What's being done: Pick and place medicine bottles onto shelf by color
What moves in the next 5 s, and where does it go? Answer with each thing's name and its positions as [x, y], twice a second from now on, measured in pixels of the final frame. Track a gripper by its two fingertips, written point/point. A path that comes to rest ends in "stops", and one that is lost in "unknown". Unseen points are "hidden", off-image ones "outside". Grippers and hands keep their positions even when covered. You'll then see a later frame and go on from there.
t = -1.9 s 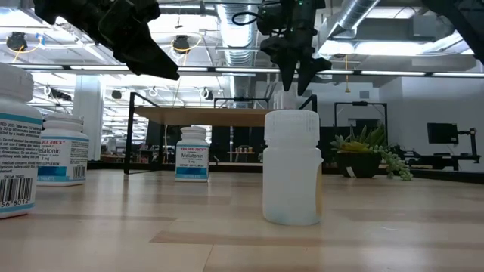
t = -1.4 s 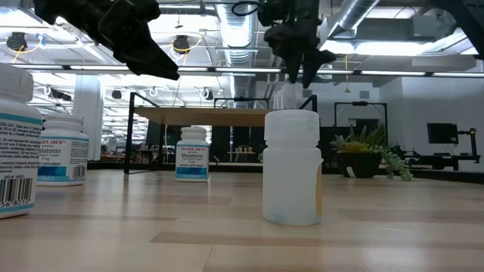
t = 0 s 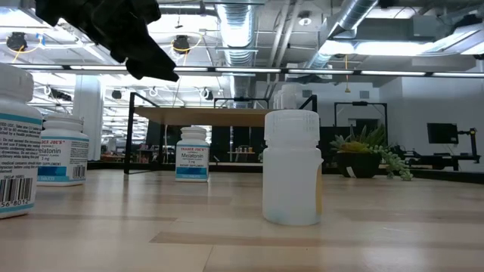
white melatonin bottle with blue label: [192, 154] [192, 154] [192, 148] [191, 116] [191, 84] [186, 85] [181, 93] [178, 98] stops
robot's left gripper: [178, 78]/[175, 68] [177, 110]/[174, 106] [191, 134]/[186, 135] [200, 146]/[196, 149] [195, 93]/[191, 91] [181, 52]/[179, 51] [176, 87]/[176, 85] [179, 96]/[177, 95] [179, 96]/[177, 95] [190, 68]/[188, 66] [157, 53]/[151, 34]
robot's right gripper: [379, 3]/[381, 9] [380, 32]/[379, 39] [360, 68]/[362, 71] [354, 64]/[356, 68] stops

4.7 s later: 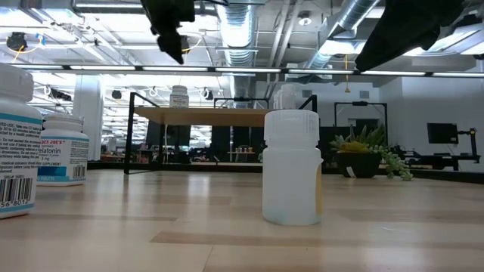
white melatonin bottle with blue label: [60, 150] [60, 150] [60, 150] [60, 150] [71, 151] [82, 151] [85, 152] [80, 150] [156, 49] [170, 55] [166, 71]
robot's left gripper: [181, 63]/[178, 54] [149, 35]/[138, 11] [85, 51]/[63, 25] [55, 122]/[28, 114] [69, 148]/[38, 147] [93, 156]/[65, 157] [106, 152]/[88, 153] [97, 150]/[88, 151] [163, 53]/[158, 52] [173, 57]/[171, 55] [170, 73]/[168, 71]

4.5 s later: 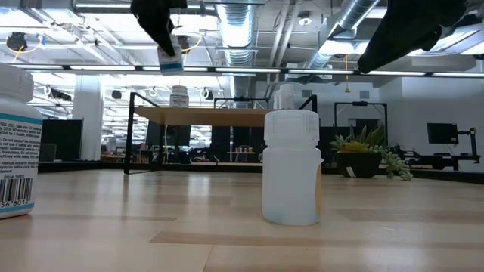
white melatonin bottle with blue label: [170, 55] [166, 71] [170, 92] [173, 93] stops
robot's left gripper: [173, 57]/[171, 55] [170, 73]/[168, 71] [175, 95]/[172, 94] [177, 95]/[173, 94] [181, 80]/[177, 80] [178, 41]/[170, 26] [158, 10]/outside outside outside [34, 67]/outside outside
robot's right gripper: [357, 65]/[358, 70] [357, 65]/[358, 70] [357, 65]/[358, 70] [357, 65]/[358, 70] [357, 65]/[358, 70] [357, 65]/[359, 70] [362, 67]/[363, 73] [361, 67]/[364, 74] [368, 65]/[370, 74] stops

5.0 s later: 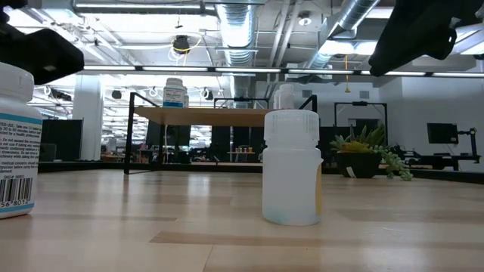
white melatonin bottle with blue label: [8, 141] [8, 141] [2, 141] [38, 82] [146, 29] [154, 49] [162, 68] [170, 88] stops
robot's left gripper: outside [8, 163]/outside [30, 151]/outside [63, 95]/[14, 83] [152, 32]/[140, 28] [163, 49]/[159, 47] [165, 72]/[162, 70] [171, 88]/[169, 87] stops

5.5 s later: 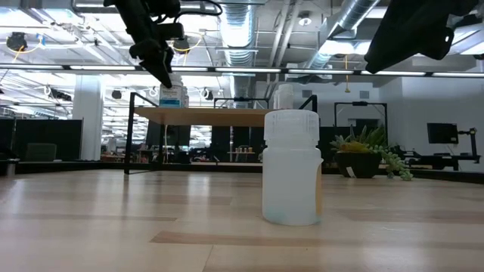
robot's left gripper: [173, 85]/[169, 87] [173, 72]/[169, 74] [168, 45]/[165, 44] [152, 25]/[141, 4] [126, 45]/[102, 21] [135, 56]/[121, 45] [140, 52]/[132, 47] [126, 31]/[118, 21] [125, 51]/[117, 44] [123, 62]/[115, 56] [121, 64]/[112, 57]
robot's right gripper: [364, 60]/[366, 71] [365, 60]/[366, 71] [364, 60]/[366, 71] [353, 63]/[357, 73] [333, 75]/[339, 84] [340, 77]/[345, 86] [339, 76]/[344, 85] [339, 76]/[344, 86] [341, 76]/[346, 86] [342, 77]/[347, 86] [328, 84]/[334, 91]

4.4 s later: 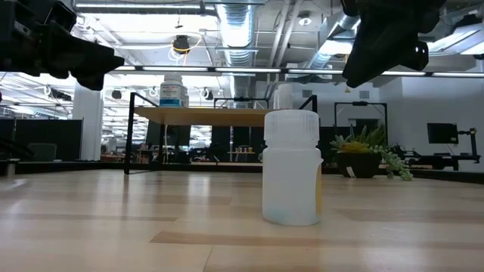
robot's left gripper: [122, 61]/[113, 55] [125, 66]/[116, 60] [123, 67]/[114, 60] [123, 67]/[114, 60] [123, 67]/[114, 60] [123, 68]/[114, 61] [123, 72]/[114, 65] stops
robot's right gripper: [342, 77]/[347, 86] [331, 81]/[337, 90] [319, 89]/[325, 95] [305, 92]/[311, 97] [273, 79]/[291, 94] [248, 94]/[269, 106] [255, 130]/[280, 130] [266, 155]/[291, 153] [265, 162]/[289, 158] [270, 164]/[284, 163] [244, 132]/[255, 133]

